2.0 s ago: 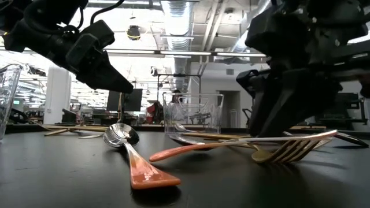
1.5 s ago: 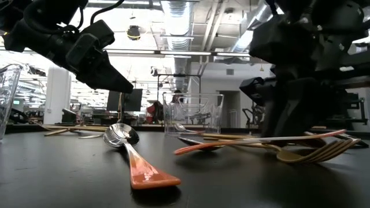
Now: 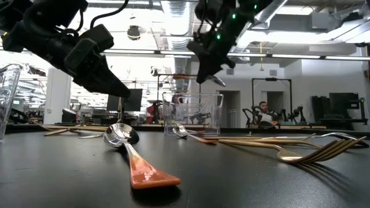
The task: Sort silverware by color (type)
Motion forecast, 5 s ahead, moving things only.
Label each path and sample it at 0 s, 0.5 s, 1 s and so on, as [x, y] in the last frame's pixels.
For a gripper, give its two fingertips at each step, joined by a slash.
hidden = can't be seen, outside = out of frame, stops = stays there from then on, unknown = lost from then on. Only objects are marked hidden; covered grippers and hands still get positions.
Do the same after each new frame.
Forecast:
orange-handled silver spoon: [200, 77] [197, 118] [195, 127] stops
gold fork: [72, 129] [72, 129] [72, 129] [72, 129] [72, 129] [72, 129] [72, 129] [72, 129] [72, 129] [79, 108] [79, 71]
gold knife: [78, 128] [78, 128] [78, 128] [78, 128] [78, 128] [78, 128] [78, 128] [78, 128] [78, 128] [75, 128] [68, 132]
left gripper: [130, 93]/[128, 97] [128, 99]/[125, 103] [127, 100]/[124, 103] [109, 97]/[106, 100] [89, 89]/[86, 92] [93, 87]/[90, 90] [97, 108]/[94, 110] [93, 125]/[90, 126] [91, 133]/[87, 133] [104, 102]/[101, 104] [100, 64]/[97, 68]
right gripper: [198, 81]/[201, 83] [195, 86]/[200, 89] [183, 75]/[190, 77] [192, 80]/[199, 81] [199, 83]/[204, 86] [184, 63]/[188, 71] [184, 53]/[186, 63] [186, 54]/[188, 64] [187, 57]/[190, 67] [187, 58]/[190, 67] [185, 63]/[188, 72]

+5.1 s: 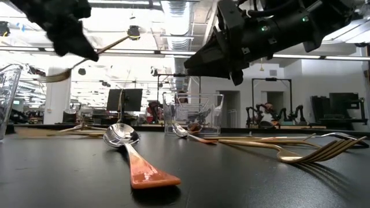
gold fork: [78, 64] [32, 38] [9, 28] hidden hidden hidden [20, 45] [35, 83] [46, 142] [49, 148] [49, 148]
left gripper: [98, 57]/[95, 61] [39, 40]/[35, 44] [3, 24]/[0, 28] outside outside outside [28, 30]/[25, 38] [17, 19]/[12, 27] [42, 17]/[35, 24] [87, 68]/[83, 79] [84, 118]/[77, 127]
right gripper: [184, 64]/[187, 73] [183, 61]/[187, 70] [186, 73]/[190, 81] [188, 81]/[193, 88] [187, 79]/[191, 85] [185, 76]/[189, 83] [184, 74]/[188, 81] stops

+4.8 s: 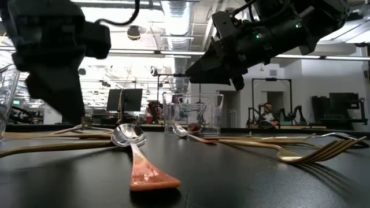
orange-handled silver spoon: [141, 159] [141, 159] [141, 159] [141, 159] [161, 165] [181, 171] stops
gold fork: [49, 148] [49, 148] [49, 148] [49, 148] [56, 128] [64, 108] [38, 28] hidden hidden hidden hidden
left gripper: [84, 116]/[78, 125] [85, 122]/[77, 131] [86, 129]/[75, 136] [87, 136]/[74, 142] [96, 120]/[88, 125] [106, 104]/[101, 108] [58, 25]/[53, 29] outside outside outside [74, 75]/[66, 79]
right gripper: [186, 73]/[190, 81] [187, 72]/[191, 81] [188, 70]/[192, 80] [188, 69]/[193, 79] [190, 70]/[195, 80] [192, 72]/[196, 81] [193, 74]/[197, 84] [192, 75]/[197, 84] [191, 74]/[196, 83] [192, 75]/[196, 84] [200, 70]/[205, 78]

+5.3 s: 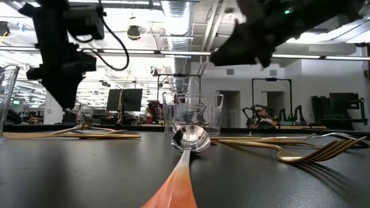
orange-handled silver spoon: [92, 129] [92, 129] [92, 129] [93, 129] [93, 129] [95, 125] [98, 113] [113, 72] [128, 64] [146, 59] [168, 46]
gold fork: [71, 129] [71, 129] [71, 129] [72, 129] [74, 128] [77, 124] [80, 114] [99, 84] [112, 73] [122, 67] [129, 58]
left gripper: [74, 107]/[66, 110] [88, 108]/[82, 111] [102, 109]/[98, 111] [106, 116]/[102, 118] [108, 125]/[104, 127] [109, 125]/[107, 127] [111, 111]/[108, 113] [125, 65]/[122, 67] [139, 51]/[136, 54] [154, 42]/[152, 46] [175, 25]/[173, 29]
right gripper: [210, 57]/[215, 65] [215, 56]/[220, 65] [221, 56]/[226, 64] [223, 57]/[227, 65] [223, 59]/[227, 67] [224, 60]/[228, 68] [224, 60]/[228, 68] [221, 62]/[226, 70] [216, 57]/[222, 66] [207, 49]/[213, 58] [193, 36]/[197, 46]

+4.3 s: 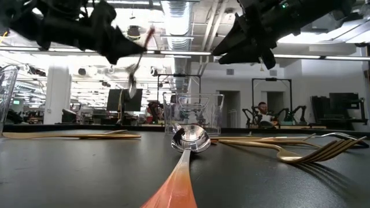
orange-handled silver spoon: [138, 65] [159, 51] [180, 38] [182, 40] [184, 42] [185, 46] [186, 49] [189, 55] [194, 63] [204, 80] [194, 118]
gold fork: [119, 70] [126, 62] [134, 53] [144, 64] [154, 75] [153, 96] [145, 123] [142, 133] stops
left gripper: [146, 49]/[143, 52] [167, 32]/[164, 36] [187, 16]/[185, 20] [186, 16]/[184, 20] [185, 17]/[184, 21] [186, 21]/[184, 25] [187, 27]/[185, 32] [184, 37]/[182, 42] [178, 49]/[176, 54] [166, 68]/[164, 73] [159, 81]/[156, 86]
right gripper: [212, 54]/[219, 62] [199, 41]/[203, 51] [185, 28]/[187, 39] [184, 30]/[187, 40] [183, 31]/[186, 42] [182, 33]/[185, 44] [181, 35]/[183, 45] [185, 44]/[187, 52] [192, 58]/[194, 63] [201, 74]/[204, 78] [213, 62]/[215, 69]

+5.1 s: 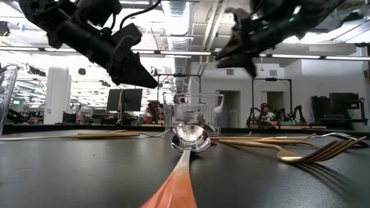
slim gold utensil: [250, 135] [250, 135] [250, 135] [251, 135] [259, 135] [269, 135] [268, 135] [264, 135] [260, 135] stops
left gripper: [158, 84]/[155, 88] [161, 91]/[158, 95] [164, 98]/[161, 102] [164, 104]/[161, 108] [160, 107]/[158, 111] [158, 112]/[156, 115] [156, 117]/[154, 120] stops
right gripper: [215, 58]/[217, 66] [226, 85]/[230, 92] [238, 112]/[242, 117] [245, 130]/[251, 132] [250, 129]/[256, 130] [261, 128]/[266, 129] [267, 132]/[272, 132] [267, 128]/[271, 128] [268, 124]/[271, 123] [264, 129]/[267, 128] [260, 133]/[263, 132]

